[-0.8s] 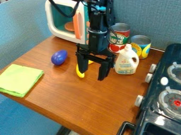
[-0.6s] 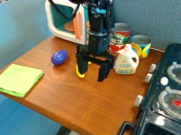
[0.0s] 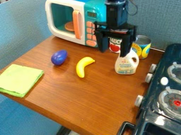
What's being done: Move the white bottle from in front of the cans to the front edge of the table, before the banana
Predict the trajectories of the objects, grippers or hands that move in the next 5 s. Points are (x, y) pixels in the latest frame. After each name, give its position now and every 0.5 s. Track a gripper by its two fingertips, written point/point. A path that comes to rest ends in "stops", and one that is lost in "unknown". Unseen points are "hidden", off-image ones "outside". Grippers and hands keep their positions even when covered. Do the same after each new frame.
white detergent bottle: (127, 61) (127, 61) (127, 61) (127, 61) (128, 61) (126, 61) (116, 56) (99, 60) (90, 84) (93, 95) (93, 101)
black robot gripper: (103, 52)/(123, 56) (114, 41)/(136, 45) (117, 43)/(140, 47) (121, 49)/(142, 53) (121, 52)/(141, 56) (121, 51)/(133, 53) (109, 45)/(119, 46) (89, 47)/(98, 50) (81, 68)/(89, 73) (85, 79)/(93, 84) (87, 85)/(94, 91)

